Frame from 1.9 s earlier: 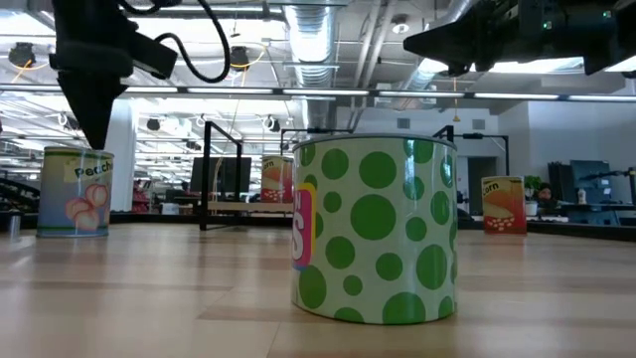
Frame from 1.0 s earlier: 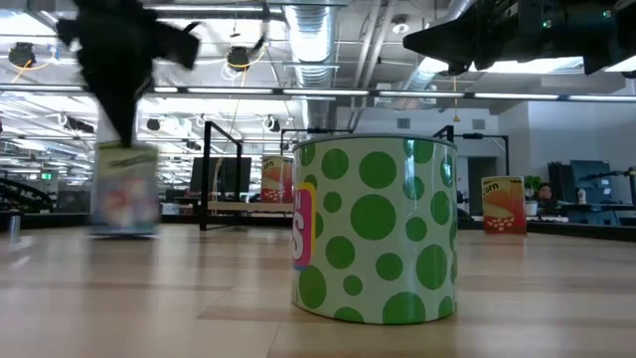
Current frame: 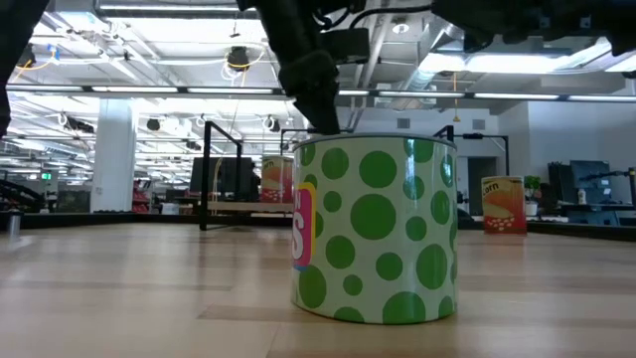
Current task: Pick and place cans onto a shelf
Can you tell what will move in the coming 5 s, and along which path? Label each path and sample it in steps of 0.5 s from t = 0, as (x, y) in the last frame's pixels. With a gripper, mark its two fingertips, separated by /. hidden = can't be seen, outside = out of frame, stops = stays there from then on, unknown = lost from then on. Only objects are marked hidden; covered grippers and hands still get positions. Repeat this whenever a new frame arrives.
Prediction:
robot's left gripper: (339, 146)/(339, 146) (337, 157)/(337, 157) (335, 137)/(335, 137) (281, 63)/(281, 63) (207, 72)/(207, 72) (186, 83)/(186, 83) (190, 101)/(190, 101) stops
robot's right gripper: (436, 5)/(436, 6) (436, 10)/(436, 10) (436, 12)/(436, 13) (435, 17)/(435, 17) (393, 38)/(393, 39) (342, 57)/(341, 58) (332, 140)/(331, 140) (338, 174)/(334, 172) (341, 132)/(341, 132) (379, 122)/(379, 122) (385, 156)/(385, 156)

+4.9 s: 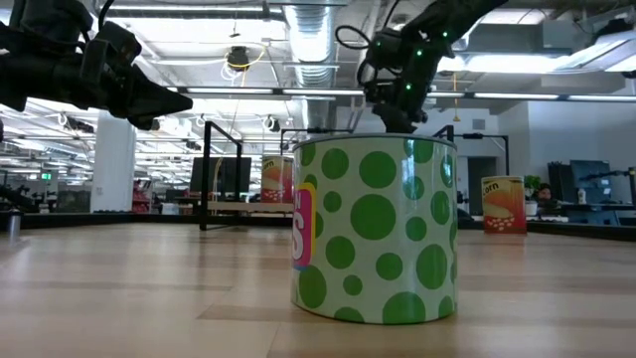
green polka-dot can: (375, 229) (375, 229) (375, 229) (375, 229) (375, 229) (375, 229) (375, 229) (375, 229) (375, 229) (375, 229) (357, 204)
robot's left gripper: (191, 104)/(191, 104) (191, 104)/(191, 104) (191, 104)/(191, 104) (191, 104)/(191, 104) (191, 104)/(191, 104) (190, 105)/(190, 105) (209, 89)/(209, 89) (263, 47)/(263, 47) (385, 23)/(384, 20) (425, 130)/(436, 122) (367, 141)/(368, 141)
robot's right gripper: (386, 154)/(386, 154) (385, 154)/(385, 154) (388, 156)/(389, 155) (385, 151)/(387, 150) (374, 94)/(374, 94) (392, 71)/(392, 71) (423, 78)/(423, 78) (435, 61)/(435, 61) (524, 42)/(523, 42) (596, 25)/(595, 25) (603, 11)/(602, 12)

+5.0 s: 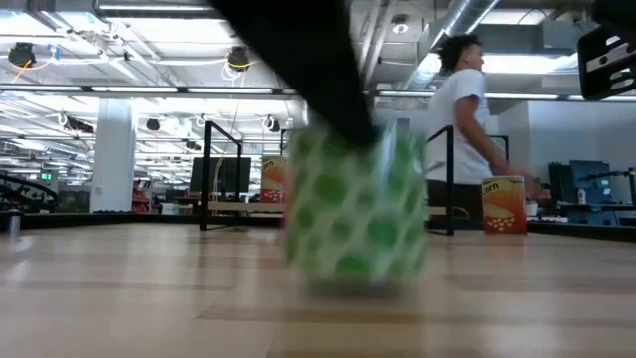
green polka-dot can: (357, 204) (357, 194) (358, 185) (359, 181) (360, 188) stops
robot's left gripper: (367, 141)/(368, 141) (385, 126)/(385, 126) (367, 150)/(367, 150) (368, 168)/(368, 168) (367, 172)/(368, 172) (367, 170)/(369, 171) (371, 165)/(374, 165) (423, 134)/(423, 134) (390, 105)/(390, 105) (293, 72)/(293, 72) (271, 73)/(271, 73)
robot's right gripper: (603, 11)/(602, 12) (565, 30)/(564, 30) (483, 25)/(483, 26) (471, 32)/(471, 32) (486, 16)/(485, 16) (486, 16)/(485, 16) (485, 16)/(485, 17) outside (492, 4)/(491, 4) outside outside

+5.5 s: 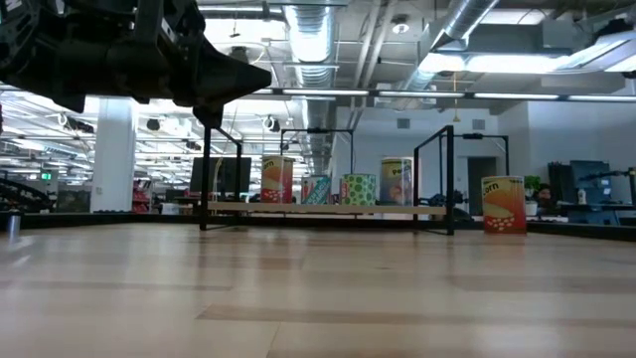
peaches can: hidden hidden hidden hidden hidden hidden (495, 125) (423, 146) (398, 167) (402, 177) (403, 178)
robot's left gripper: (271, 78)/(271, 78) (270, 84)/(270, 84) (270, 85)/(270, 85) (270, 86)/(270, 86) (270, 86)/(270, 86) (271, 100)/(271, 100) stops
robot's right gripper: outside outside outside outside outside outside (452, 68)/(452, 69) (390, 116)/(390, 116) (394, 146)/(394, 146) (395, 152)/(395, 152) (397, 153)/(398, 152)

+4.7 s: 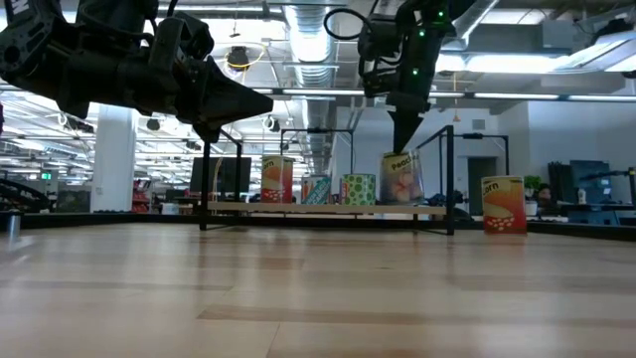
red and green tomato can: hidden hidden hidden hidden hidden hidden hidden hidden hidden (281, 124) (315, 120)
robot's left gripper: (273, 105)/(273, 105) (273, 105)/(273, 105) (273, 104)/(273, 104) (272, 102)/(272, 102) (287, 101)/(287, 101) (151, 35)/(151, 35) outside outside outside (191, 127)/(191, 126) (332, 87)/(332, 87)
robot's right gripper: (396, 153)/(397, 153) (399, 152)/(400, 151) (387, 100)/(387, 100) (393, 83)/(393, 83) (439, 104)/(439, 104) (426, 106)/(425, 106) (419, 108)/(419, 109) (419, 108)/(419, 109) (419, 109)/(418, 110) (419, 112)/(418, 113) (419, 122)/(419, 123)

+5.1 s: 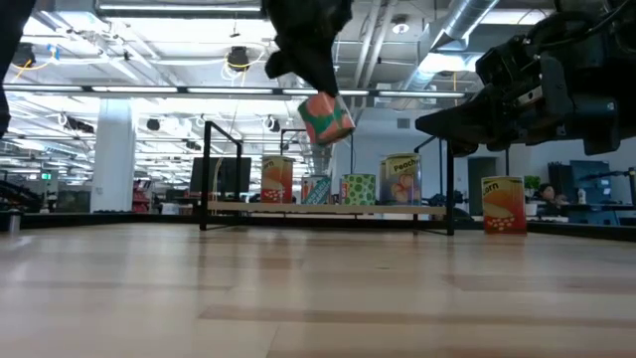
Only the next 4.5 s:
red and green tomato can: (326, 118) (313, 154) (313, 181) (314, 184) (316, 186) stops
robot's left gripper: (332, 95)/(332, 95) (320, 135)/(320, 135) (319, 166)/(320, 166) (325, 177)/(325, 177) (331, 174)/(331, 174) (328, 178)/(329, 178) (326, 169)/(330, 170) (328, 119)/(331, 119) (289, 92)/(290, 91) (240, 92)/(240, 90)
robot's right gripper: (419, 123)/(419, 123) (419, 124)/(418, 125) (419, 125)/(418, 125) (418, 124)/(418, 124) (418, 124)/(418, 125) (418, 124)/(418, 125) (418, 122)/(418, 123) (420, 121)/(419, 122) (421, 121)/(420, 121) (428, 107)/(428, 107)

